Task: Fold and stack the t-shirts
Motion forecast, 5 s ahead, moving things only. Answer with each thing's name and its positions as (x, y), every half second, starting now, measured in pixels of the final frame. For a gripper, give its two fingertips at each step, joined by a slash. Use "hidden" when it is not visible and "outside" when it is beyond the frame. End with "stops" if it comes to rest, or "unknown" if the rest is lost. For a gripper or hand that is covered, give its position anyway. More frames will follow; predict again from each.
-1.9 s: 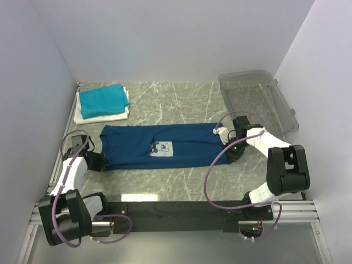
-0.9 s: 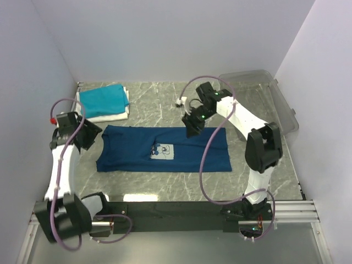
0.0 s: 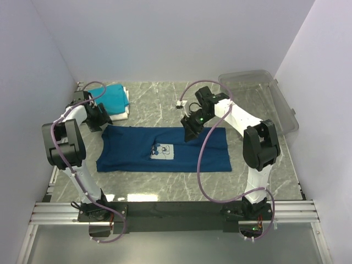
navy blue t-shirt: (164, 149) (164, 149) (165, 149) (166, 144) (168, 141) stops
robot's left gripper: (102, 129)/(112, 123) (110, 129)/(111, 129) (119, 123)/(119, 123) (128, 107)/(129, 107) (139, 97)/(140, 97) (115, 92)/(131, 90) (90, 140)/(103, 128) (94, 147)/(106, 133) (106, 148)/(114, 136) stops
robot's right gripper: (185, 141)/(187, 136) (188, 139)/(191, 135) (193, 138)/(196, 133) (197, 138)/(201, 133) (198, 137)/(202, 132) (200, 140)/(203, 135) (192, 170)/(191, 162) (187, 172)/(188, 164) (197, 151)/(200, 144) (199, 141)/(202, 135) (199, 176)/(199, 168)

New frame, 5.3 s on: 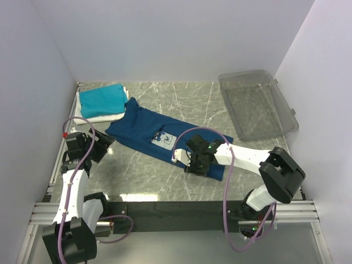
navy blue t-shirt: (169, 140) (169, 140) (168, 146) (174, 159) (174, 159) (174, 159) (174, 159) (174, 159) (176, 158) (187, 154) (193, 151)
robot's left gripper: (106, 150)/(114, 138) (106, 150)/(114, 138) (108, 153)/(116, 140) (109, 152)/(117, 140) (108, 147)/(115, 136) (107, 143)/(114, 132) (106, 141)/(113, 131) (106, 141)/(114, 131) (107, 142)/(114, 132) (111, 142)/(118, 132) (136, 137)/(144, 129)
robot's right gripper: (198, 175)/(198, 168) (198, 170)/(198, 170) (197, 181)/(197, 181) (189, 194)/(187, 187) (165, 133)/(169, 128) (156, 121)/(165, 119) (156, 120)/(164, 119) (156, 123)/(160, 123) (162, 122)/(162, 122) (190, 114)/(190, 114) (190, 104)/(199, 104)

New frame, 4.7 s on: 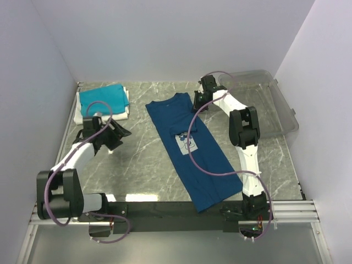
navy blue t-shirt: (193, 151) (193, 151) (194, 151) (181, 140) (175, 135) stops
robot's left gripper: (122, 142)/(130, 133) (147, 130)/(154, 124) (156, 119)/(157, 118) (147, 110)/(147, 110) (137, 97)/(144, 91) (121, 104)/(138, 106) (164, 164)/(175, 176) (171, 172)/(178, 184) (169, 177)/(174, 190) (171, 178)/(175, 184) (173, 180)/(173, 181)
robot's right gripper: (192, 112)/(192, 112) (192, 107)/(201, 104) (196, 116)/(205, 110) (200, 117)/(209, 112) (201, 123)/(209, 116) (206, 132)/(210, 117) (217, 171)/(210, 155) stops

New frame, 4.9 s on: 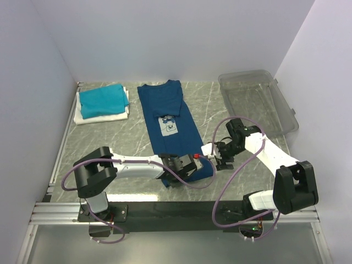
navy blue t-shirt: (175, 135) (175, 137) (175, 139) (174, 141) (174, 142) (173, 142) (172, 139) (171, 130) (170, 124) (169, 120) (168, 118)
robot's left gripper: (173, 180)/(173, 180) (174, 185)/(174, 186) (173, 188)/(173, 188) (174, 189)/(174, 190) (175, 191)/(175, 192) (175, 192)/(175, 192) (175, 187)/(175, 188) (173, 161)/(173, 161) (159, 131)/(160, 131) (156, 122)/(156, 122) (153, 116)/(153, 116)
robot's right gripper: (217, 170)/(212, 156) (216, 178)/(210, 164) (212, 178)/(206, 164) (214, 180)/(208, 166) (214, 187)/(208, 175) (209, 182)/(208, 179) (206, 175)/(206, 174) (199, 147)/(199, 147) (189, 123)/(189, 123) (184, 114)/(184, 114) (181, 107)/(181, 107)

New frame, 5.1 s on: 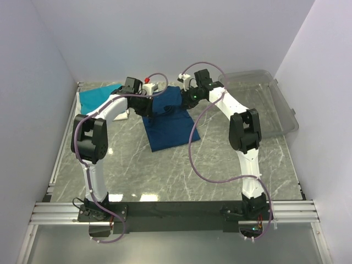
navy blue t-shirt: (168, 118) (168, 118) (168, 118) (168, 118) (168, 118) (168, 118) (168, 118) (168, 118) (172, 125) (176, 133) (178, 138)
robot's left gripper: (153, 117)/(153, 117) (152, 116)/(153, 116) (142, 108)/(153, 110) (138, 108)/(149, 109) (147, 153)/(158, 152) (151, 151)/(161, 149) (152, 150)/(160, 148) (152, 149)/(158, 148) (156, 163)/(156, 163) (154, 165)/(162, 164) (163, 147)/(170, 157)
robot's right gripper: (181, 108)/(182, 108) (181, 107)/(181, 107) (177, 105)/(186, 101) (190, 117)/(194, 110) (198, 139)/(200, 129) (194, 135)/(199, 128) (194, 137)/(198, 133) (196, 138)/(198, 136) (202, 147)/(202, 147) (210, 158)/(212, 154) (214, 160)/(209, 145)

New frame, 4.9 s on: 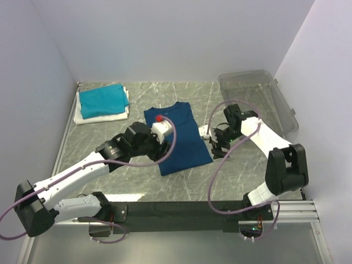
navy blue t-shirt: (178, 138) (178, 138) (178, 138) (177, 138) (178, 139) (179, 138) (179, 136) (178, 129) (177, 125) (179, 122) (183, 118)
robot's left gripper: (163, 145)/(170, 154) (163, 166)/(165, 177) (165, 169)/(167, 178) (167, 170)/(168, 174) (165, 173)/(165, 173) (165, 175)/(165, 175) (157, 140)/(157, 140) (156, 116)/(156, 116) (154, 115)/(154, 115) (155, 111)/(155, 111) (149, 96)/(161, 104)
robot's right gripper: (213, 158)/(210, 144) (213, 164)/(207, 151) (211, 165)/(206, 153) (208, 162)/(206, 157) (208, 162)/(208, 162) (211, 163)/(211, 163) (203, 132)/(203, 132) (194, 111)/(194, 111) (193, 111)/(193, 111) (195, 108)/(195, 108) (197, 103)/(205, 101)

